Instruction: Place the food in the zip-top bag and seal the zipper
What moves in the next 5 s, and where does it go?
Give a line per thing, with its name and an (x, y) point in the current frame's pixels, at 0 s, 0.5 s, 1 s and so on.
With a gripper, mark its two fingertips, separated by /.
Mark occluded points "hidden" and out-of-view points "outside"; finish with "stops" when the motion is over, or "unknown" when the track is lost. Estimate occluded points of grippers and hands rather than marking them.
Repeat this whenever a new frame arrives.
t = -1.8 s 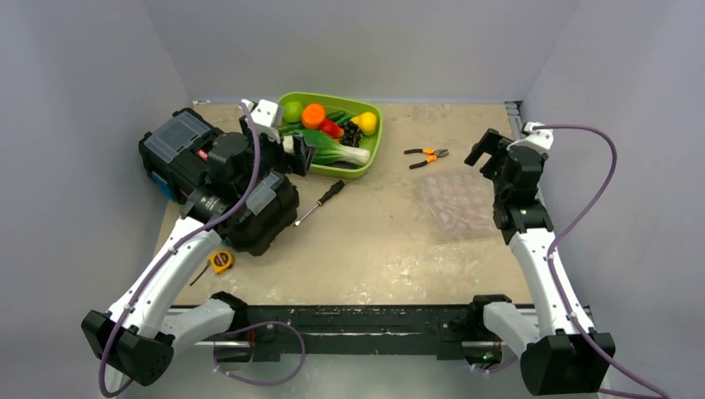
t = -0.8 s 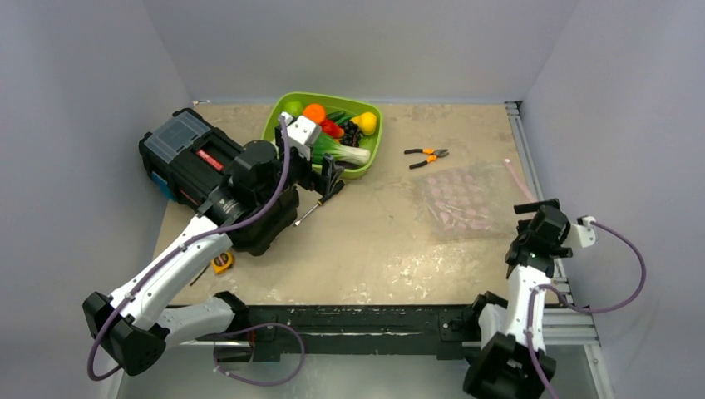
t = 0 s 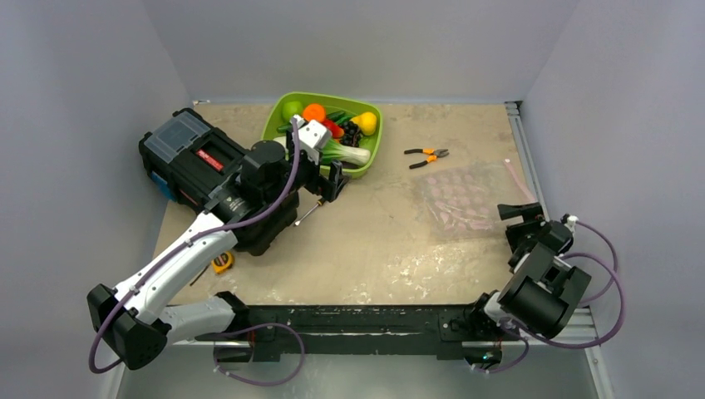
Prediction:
clear zip-top bag: (471, 199) (477, 196) (463, 179) (383, 195) (370, 179) (379, 154) (391, 150) (386, 187) (387, 202) stops
robot's left gripper: (322, 154)/(350, 175) (327, 156)/(353, 178) (329, 156)/(354, 178) (318, 152)/(346, 171) (314, 151)/(343, 168) (309, 148)/(338, 165) (300, 148)/(332, 160) (307, 147)/(334, 148) (329, 164)/(348, 162) (327, 162)/(347, 160) (330, 207)/(342, 198)
robot's right gripper: (500, 204)/(507, 228) (506, 207)/(507, 209) (478, 162)/(479, 163) (402, 174)/(403, 173) (369, 196)/(370, 195) (392, 120)/(394, 119) (409, 142)/(411, 141) (370, 223)/(371, 221) (385, 213)/(387, 212) (400, 205)/(402, 205) (406, 202)/(408, 202)

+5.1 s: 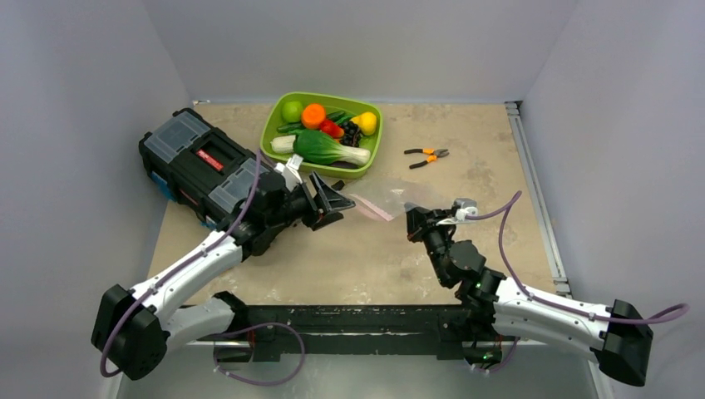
clear zip-top bag: (393, 199) (394, 199) (394, 198) (394, 196) (398, 199) (406, 208) (413, 215) (416, 216) (418, 218) (419, 217) (427, 210)
robot's left gripper: (341, 214)/(352, 203) (350, 211)/(355, 200) (362, 204)/(362, 203) (356, 189)/(357, 189) (372, 180)/(373, 180) (380, 187)/(381, 187) stops
robot's right gripper: (406, 203)/(407, 203) (407, 203)/(409, 203) (403, 207)/(409, 207) (383, 215)/(415, 207) (374, 196)/(410, 186) (377, 191)/(404, 186) (378, 195)/(401, 191) (378, 187)/(405, 181) (382, 191)/(403, 186) (394, 186)/(402, 185) (430, 172)/(432, 172)

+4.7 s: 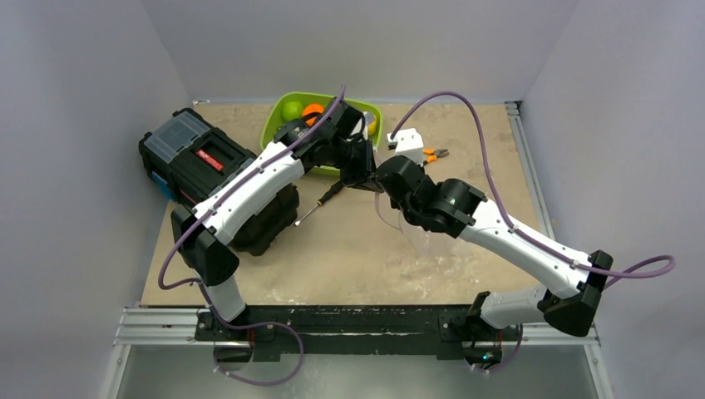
clear zip-top bag: (420, 216) (434, 204) (447, 194) (453, 197) (459, 201) (466, 207) (468, 209) (469, 209) (469, 209) (472, 210) (475, 211)
robot's left gripper: (381, 190)/(382, 190) (380, 190)/(385, 189) (357, 171)/(385, 169) (328, 124)/(358, 119) (352, 130)/(366, 113) (364, 129)/(371, 107) (363, 132)/(368, 111) (364, 128)/(367, 112) (363, 131)/(364, 127) (357, 138)/(358, 135) (367, 124)/(375, 106)
robot's right gripper: (401, 184)/(403, 184) (438, 167)/(440, 167) (437, 168)/(439, 168) (440, 168)/(442, 168) (445, 174)/(447, 174) (448, 184)/(450, 184) (452, 187)/(454, 187) (454, 187)/(456, 187) stops

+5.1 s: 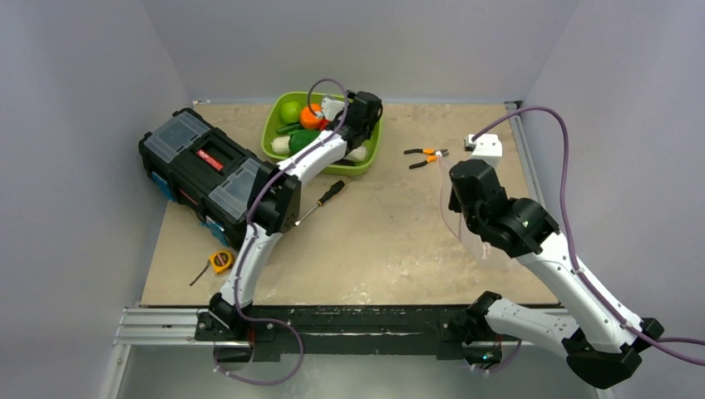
yellow pear: hidden hidden hidden hidden (356, 109) (368, 132) (381, 152) (386, 161) (386, 161) (386, 160) (383, 140)
red pear-shaped fruit: (329, 127) hidden hidden (327, 114) (325, 115) (333, 133) hidden hidden hidden hidden (347, 163)
green plastic tray: (323, 133) (322, 133) (320, 129) (319, 125) (316, 126) (324, 144) (333, 159) (336, 164) stops
black-handled screwdriver: (321, 203) (321, 203) (321, 203) (321, 203) (321, 203) (326, 211) (328, 231) (325, 254) (316, 266) stops
robot's left gripper: (369, 123)/(375, 101) (362, 140)/(365, 115) (361, 131)/(363, 109) (360, 121)/(361, 101) (358, 124)/(359, 115) (359, 161)/(363, 151) (371, 186)/(385, 170) (381, 169)/(394, 147) (383, 175)/(390, 152) (379, 172)/(387, 153) (376, 152)/(391, 135)
robot's right gripper: (459, 187)/(461, 187) (459, 189)/(461, 189) (458, 192)/(460, 192) (456, 194)/(459, 194) (455, 194)/(457, 194) (463, 192)/(465, 192) (471, 197)/(473, 197) (470, 197)/(472, 197) (467, 197)/(469, 197) (465, 196)/(467, 197) (461, 193)/(463, 194)

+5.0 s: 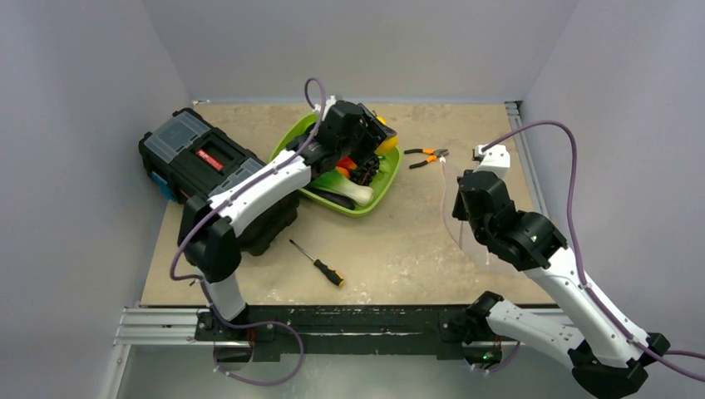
clear zip-top bag: (476, 215) (449, 216) (439, 211) (438, 212) (439, 215) (436, 209) (431, 202) (425, 202) (427, 203) (431, 203) (436, 208)
yellow pear: (383, 138) (368, 170) (383, 190) (401, 178) (400, 177) (400, 193) (406, 205) (421, 223) (431, 229) stops
robot's left gripper: (377, 151)/(392, 135) (354, 174)/(371, 181) (372, 200)/(382, 213) (394, 188)/(405, 191) (393, 183)/(406, 185) (385, 211)/(401, 220) (388, 208)/(406, 217) (381, 206)/(405, 219) (344, 185)/(371, 196) (336, 178)/(364, 173) (364, 169)/(385, 156)
robot's right gripper: (460, 193)/(462, 193) (428, 197)/(430, 197) (409, 193)/(411, 193) (410, 194)/(412, 194) (413, 191)/(414, 191) (417, 179)/(418, 179) (408, 175)/(409, 175) (408, 178)/(409, 178) (428, 185)/(430, 185) (437, 187)/(439, 187) (443, 195)/(445, 195)

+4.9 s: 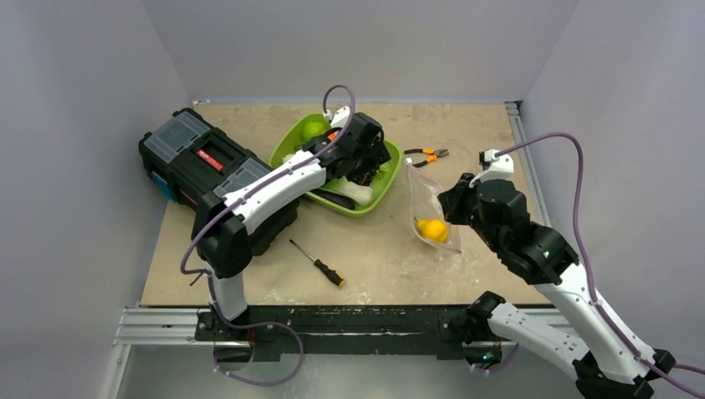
red pear-shaped fruit: hidden hidden (347, 161) (347, 161) (348, 160) (349, 157) (351, 145) (374, 168) (402, 191) (412, 192) (416, 191)
robot's left gripper: (362, 169)/(385, 157) (357, 166)/(375, 151) (340, 160)/(354, 146) (336, 166)/(349, 151) (338, 163)/(348, 153) (339, 160)/(349, 152) (340, 144)/(352, 136) (351, 160)/(362, 155) (396, 183)/(407, 179) (399, 189)/(412, 184) (392, 196)/(414, 186)
robot's right gripper: (440, 195)/(442, 195) (453, 198)/(455, 199) (453, 201)/(455, 202) (453, 201)/(455, 202) (453, 201)/(455, 201) (453, 201)/(455, 202) (450, 200)/(452, 200) (435, 192)/(437, 192) (431, 184)/(433, 185) stops

